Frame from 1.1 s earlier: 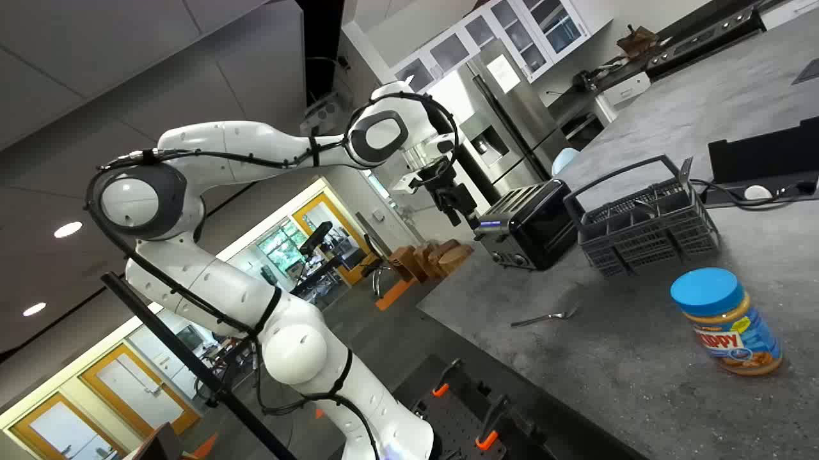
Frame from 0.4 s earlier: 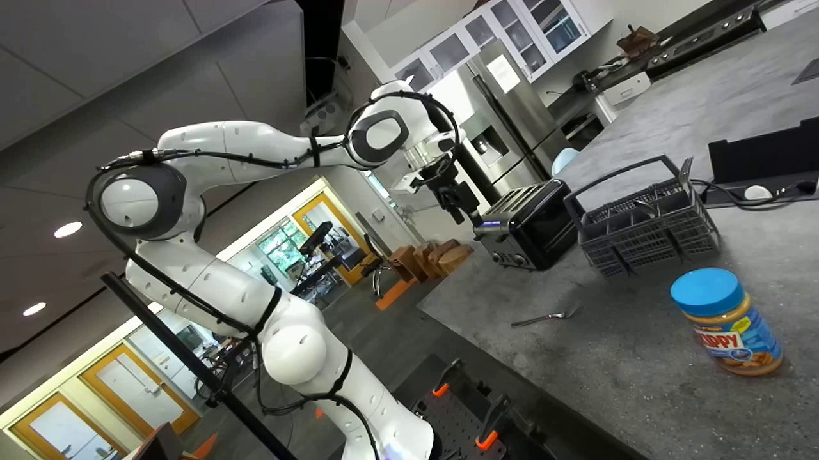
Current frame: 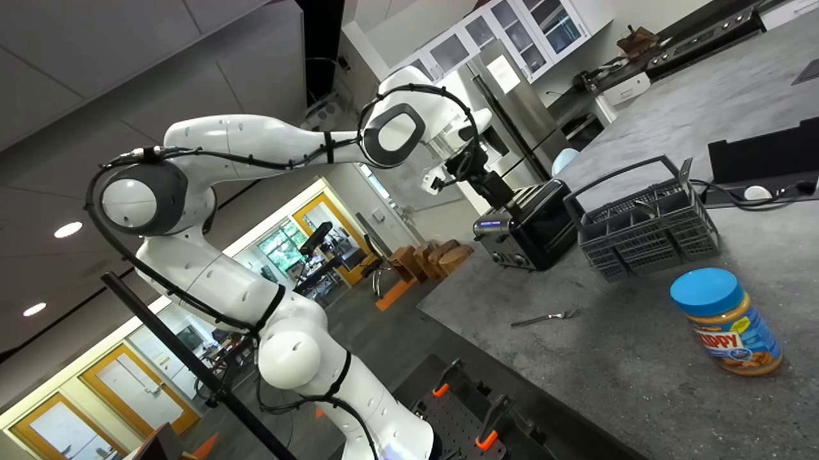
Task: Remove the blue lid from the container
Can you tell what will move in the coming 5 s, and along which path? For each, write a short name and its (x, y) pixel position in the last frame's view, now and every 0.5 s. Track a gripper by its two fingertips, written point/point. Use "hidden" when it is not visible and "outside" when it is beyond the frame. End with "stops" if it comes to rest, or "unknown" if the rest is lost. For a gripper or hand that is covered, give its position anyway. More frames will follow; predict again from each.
gripper: (517, 213)/(500, 207) (575, 231)/(560, 214) (622, 250)/(604, 229) (624, 250)/(606, 227) (658, 270)/(642, 239) (691, 289)/(673, 255) (708, 298)/(689, 263) (710, 304)/(690, 268) stops

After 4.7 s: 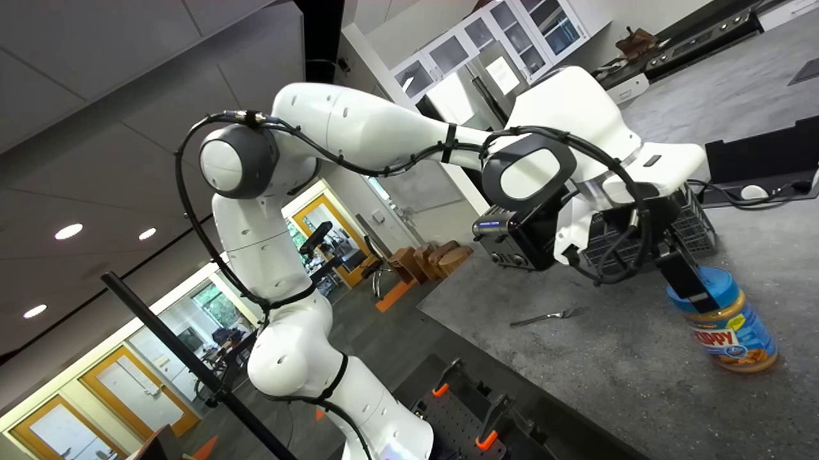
blue jar lid: (704, 291) (704, 291) (704, 291) (704, 292) (705, 288) (704, 269) (703, 240) hidden hidden hidden hidden
gripper: (711, 307)/(691, 270) (711, 306)/(688, 268) (708, 308)/(686, 271) (708, 312)/(690, 281) (708, 311)/(690, 280) (707, 286)/(688, 256) (704, 259)/(684, 232) (772, 245)/(755, 212) outside outside outside

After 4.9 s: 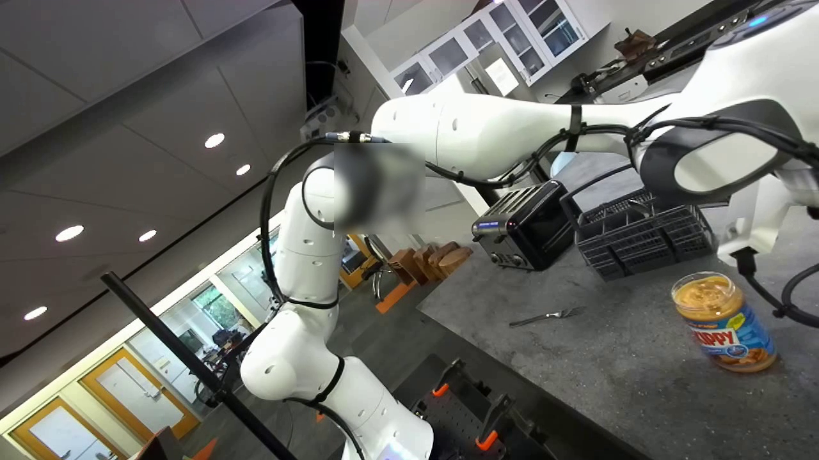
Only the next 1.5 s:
gripper: outside outside outside (795, 208)/(798, 162)

